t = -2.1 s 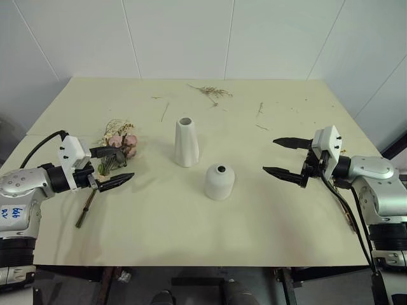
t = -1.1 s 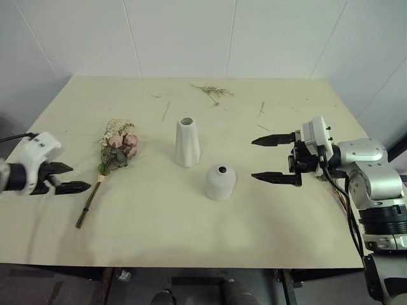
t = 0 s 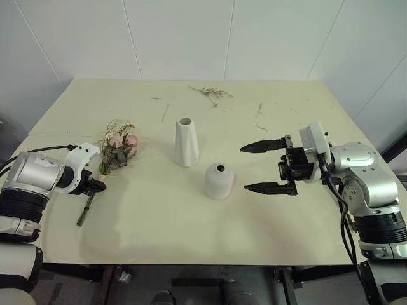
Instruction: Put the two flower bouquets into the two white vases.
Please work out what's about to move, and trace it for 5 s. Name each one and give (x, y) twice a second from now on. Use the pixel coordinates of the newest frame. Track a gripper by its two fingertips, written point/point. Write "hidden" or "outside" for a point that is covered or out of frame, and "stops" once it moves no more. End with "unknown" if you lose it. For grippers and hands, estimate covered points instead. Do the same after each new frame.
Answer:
pink rose bouquet: (111, 161) (112, 140) (112, 87) (117, 27) (145, 27) (164, 34) (162, 32) (163, 33) (171, 42) (150, 56) (119, 62)
left gripper: (102, 184)/(106, 187) (108, 166)/(110, 168) (120, 119)/(123, 121) (139, 58)/(143, 60) (166, 51)/(170, 54) (181, 63)/(185, 66) (180, 61)/(184, 64) (180, 62)/(184, 65) (185, 77)/(191, 82) (184, 84)/(197, 96) (183, 82)/(200, 98)
right gripper: (240, 150)/(244, 187) (260, 149)/(261, 185) (277, 146)/(275, 180) (282, 144)/(276, 177) (280, 145)/(272, 177) (280, 145)/(271, 177) (280, 144)/(270, 176) (279, 144)/(269, 176) stops

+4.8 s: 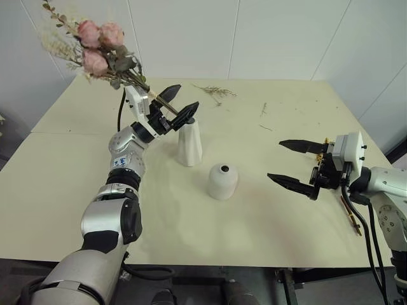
pink rose bouquet: (116, 66) (122, 57) (146, 52) (177, 62) (202, 79) (197, 78) (190, 76) stops
yellow dried flower bouquet: (333, 176) (333, 176) (333, 176) (333, 176) (333, 176) (333, 176) (331, 175) (331, 175) (329, 175) (309, 100) (302, 47)
left gripper: (181, 85)/(199, 102) (185, 77)/(202, 93) (199, 79)/(216, 99) (208, 91)/(222, 115) (194, 102)/(203, 131) (161, 112)/(166, 143) (148, 147)/(149, 178) (133, 159)/(138, 193) (132, 154)/(139, 190) (139, 143)/(143, 178) (144, 138)/(147, 170)
right gripper: (279, 143)/(266, 174) (278, 145)/(266, 176) (277, 147)/(264, 178) (276, 147)/(263, 177) (278, 147)/(264, 177) (325, 152)/(305, 174) (363, 176)/(341, 184) (334, 188)/(327, 193) (332, 193)/(329, 196) (304, 139)/(302, 142) (275, 92)/(272, 96)

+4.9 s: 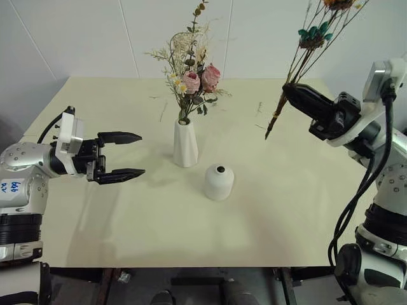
yellow dried flower bouquet: (314, 41) (254, 74) (244, 78) (245, 81) (246, 85) (246, 88) (245, 92) (241, 99) (238, 102) (235, 113) (232, 128)
left gripper: (142, 138)/(146, 171) (151, 137)/(155, 168) (152, 134)/(157, 166) (152, 134)/(157, 166) (152, 133)/(157, 165) (151, 132)/(157, 165) (151, 132)/(157, 164) (151, 132)/(157, 164) (151, 132)/(157, 164) (151, 131)/(157, 164) (148, 133)/(155, 166)
right gripper: (286, 84)/(282, 88) (233, 125)/(231, 128) (224, 128)/(221, 131) (224, 131)/(221, 135) (224, 135)/(221, 138) (224, 137)/(222, 140) (224, 139)/(221, 143) (221, 143)/(219, 147) (220, 147)/(217, 151) (220, 154)/(217, 157) (232, 154)/(227, 164)

